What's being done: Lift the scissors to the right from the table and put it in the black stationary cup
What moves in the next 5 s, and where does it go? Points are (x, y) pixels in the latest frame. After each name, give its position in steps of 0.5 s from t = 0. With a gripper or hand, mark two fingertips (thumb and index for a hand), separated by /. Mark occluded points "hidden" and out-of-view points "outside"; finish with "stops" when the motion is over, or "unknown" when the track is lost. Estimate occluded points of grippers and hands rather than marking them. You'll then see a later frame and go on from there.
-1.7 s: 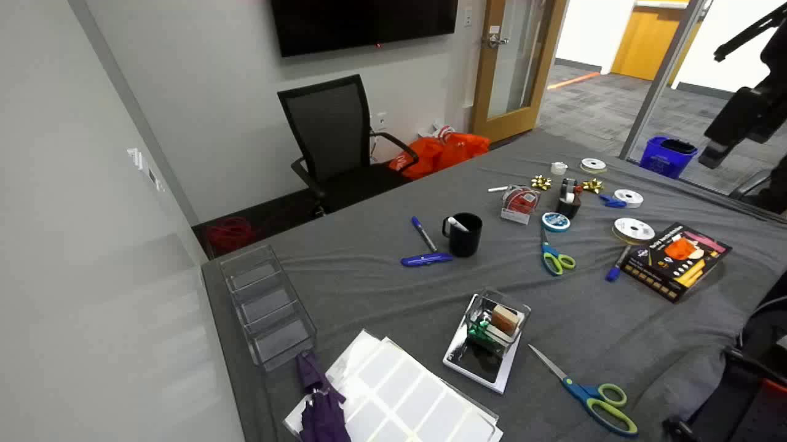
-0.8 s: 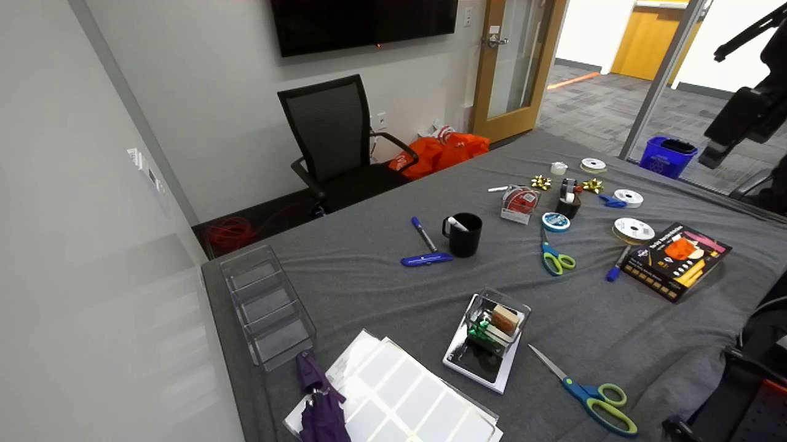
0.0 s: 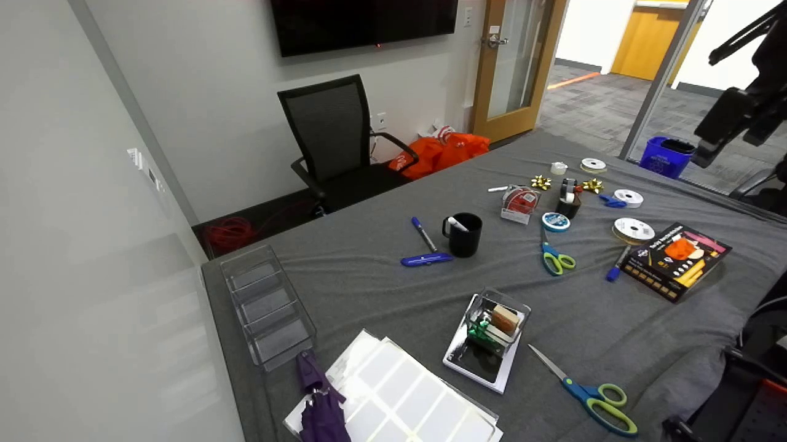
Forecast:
human hand: outside outside outside (766, 192)/(754, 196) outside outside outside (783, 124)/(778, 131) (777, 132)/(773, 140) (768, 144)/(769, 152) (763, 150)/(766, 159)
gripper: (748, 138)/(701, 158) (724, 145)/(672, 157) (693, 159)/(638, 163) (666, 169)/(613, 171) (662, 167)/(609, 170) (631, 185)/(585, 187) (598, 214)/(561, 211) (589, 218)/(555, 211) (590, 221)/(556, 215) (583, 229)/(550, 225) (574, 239)/(542, 234)

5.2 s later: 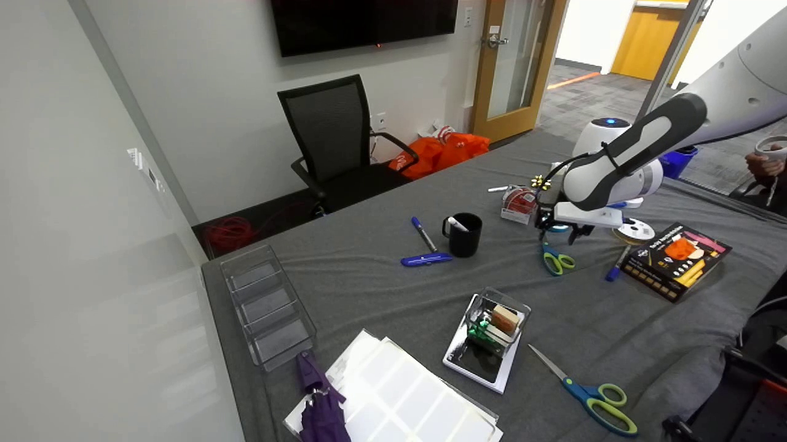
human hand: (761, 152)/(765, 161) (760, 155)/(763, 164) (760, 156)/(763, 165) (770, 150)/(769, 159) (778, 144)/(775, 153) (782, 141)/(779, 150) (782, 140)/(780, 149) outside outside outside (785, 104)/(781, 115)
gripper: (569, 242)/(542, 238) (566, 243)/(539, 239) (556, 245)/(542, 243) (551, 245)/(543, 244) (552, 244)/(544, 243) (560, 237)/(551, 237) (562, 238)/(553, 237) (561, 238)/(553, 237) (566, 234)/(558, 233) (576, 241)/(568, 240) (564, 246)/(555, 243)

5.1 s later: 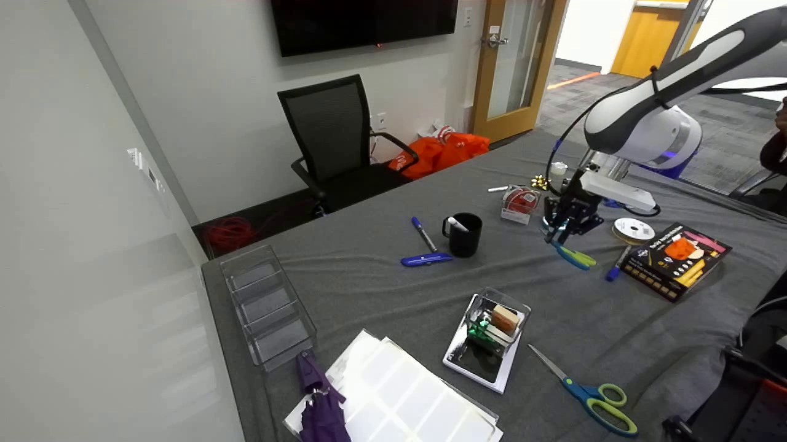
blue and green scissors: (568, 252) (544, 236) (519, 221) (499, 196) (494, 197) (486, 203) (478, 208) (469, 213) (465, 216) (465, 217) (471, 233)
human hand: (785, 104)/(781, 115) (762, 100)/(764, 112) (740, 96)/(746, 109) (728, 107)/(734, 120) outside outside outside (770, 153)/(770, 161) (767, 157)/(770, 166) (769, 159)/(771, 168) (775, 155)/(773, 163)
gripper: (559, 244)/(550, 242) (536, 236)/(527, 231) (517, 219)/(509, 213) (497, 198)/(490, 191) (492, 201)/(485, 195) (489, 210)/(482, 204) (480, 220)/(472, 214) (472, 220)/(465, 214) (469, 224)/(463, 219) (468, 225)/(462, 220) (477, 226)/(460, 212)

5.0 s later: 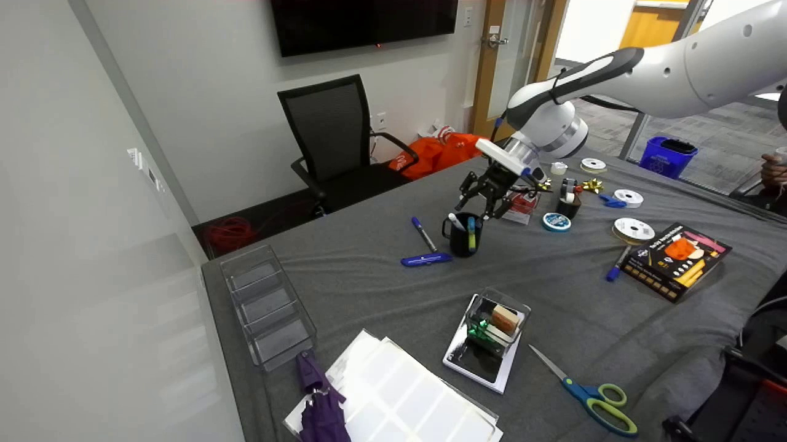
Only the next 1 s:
human hand: (775, 155)/(773, 163) (785, 142)/(782, 151) outside
gripper: (477, 226)/(460, 212) (486, 224)/(462, 206) (498, 214)/(470, 197)

